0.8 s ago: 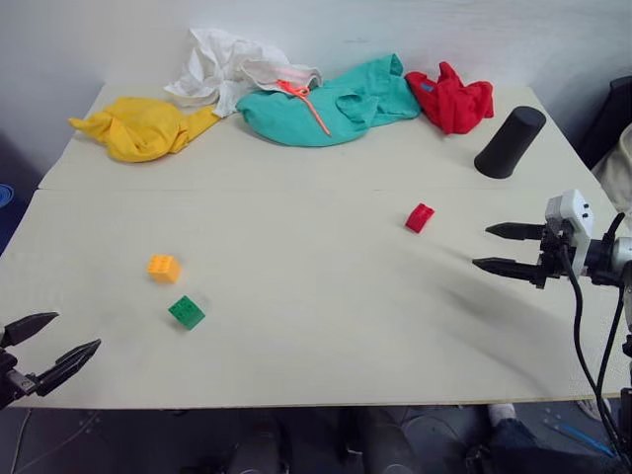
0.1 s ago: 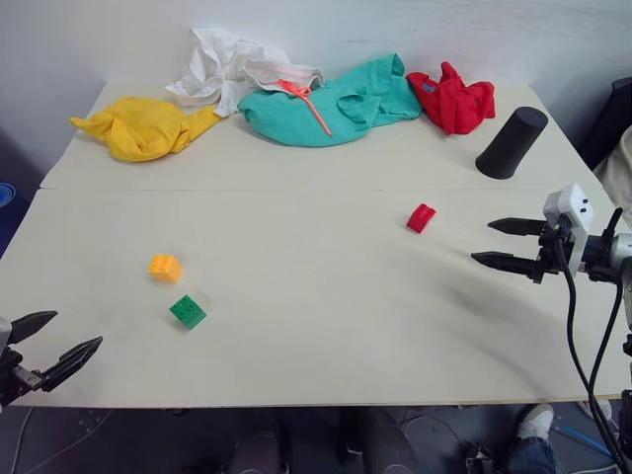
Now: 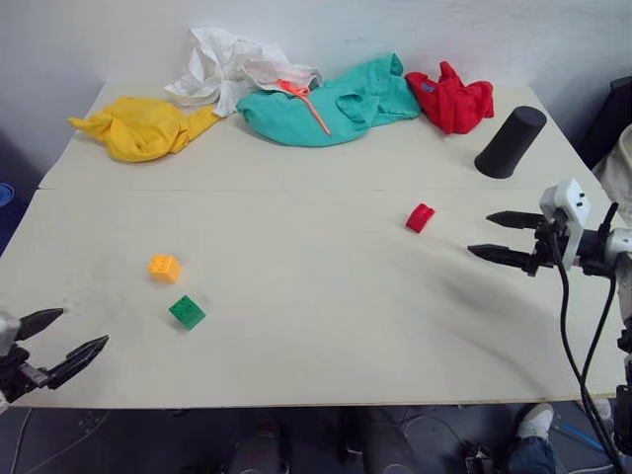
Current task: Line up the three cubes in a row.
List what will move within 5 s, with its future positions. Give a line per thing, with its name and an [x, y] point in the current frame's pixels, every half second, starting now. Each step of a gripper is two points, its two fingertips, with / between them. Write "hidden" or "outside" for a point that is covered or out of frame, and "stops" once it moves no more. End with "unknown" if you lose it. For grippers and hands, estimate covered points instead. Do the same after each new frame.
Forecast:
red cube: [420, 218] [420, 217] [415, 220] [384, 299] [369, 317] [366, 316] [367, 317] [369, 317] stops
green cube: [187, 312] [185, 313] [184, 314] [189, 311] [191, 310] [189, 311] [190, 310] [192, 309] [220, 303] [269, 309] [284, 317]
yellow cube: [164, 269] hidden hidden hidden [168, 267] [166, 267] [168, 266] [171, 265] [175, 264] stops
left gripper: [65, 310]/[109, 336] [182, 266]/[204, 312] [254, 240]/[263, 300] [268, 271]/[268, 334] [272, 287]/[268, 350] [159, 311]/[188, 348] [159, 304]/[192, 334] [183, 297]/[211, 320] [220, 293]/[237, 314] [274, 299]/[281, 324] [289, 306]/[294, 331]
right gripper: [485, 217]/[467, 247] [447, 211]/[424, 237] [418, 211]/[401, 230] [378, 287]/[377, 312] [362, 305]/[364, 338] [369, 268]/[373, 315] [370, 253]/[376, 305] [369, 249]/[377, 304] [383, 267]/[391, 322] [405, 285]/[409, 340] [410, 281]/[411, 336]

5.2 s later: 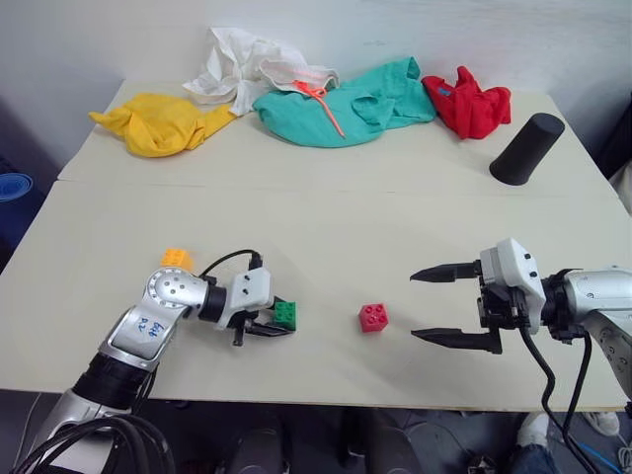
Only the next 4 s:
yellow cube: [177, 263] [173, 265] [184, 261] [174, 264] [171, 265] [180, 276] [196, 321] [203, 319] [205, 324]
left gripper: [289, 306]/[294, 332] [255, 295]/[260, 341] [102, 321]/[149, 335] [145, 263]/[189, 273] [168, 254]/[197, 260] [181, 264]/[202, 276] [218, 313]/[215, 337] [225, 311]/[219, 334] [228, 312]/[216, 357]
right gripper: [410, 277]/[410, 332] [398, 271]/[401, 324] [362, 250]/[374, 303] [359, 257]/[373, 310] [355, 262]/[366, 316] [362, 263]/[372, 319] [380, 276]/[388, 331] [391, 283]/[396, 338] [398, 279]/[406, 334]

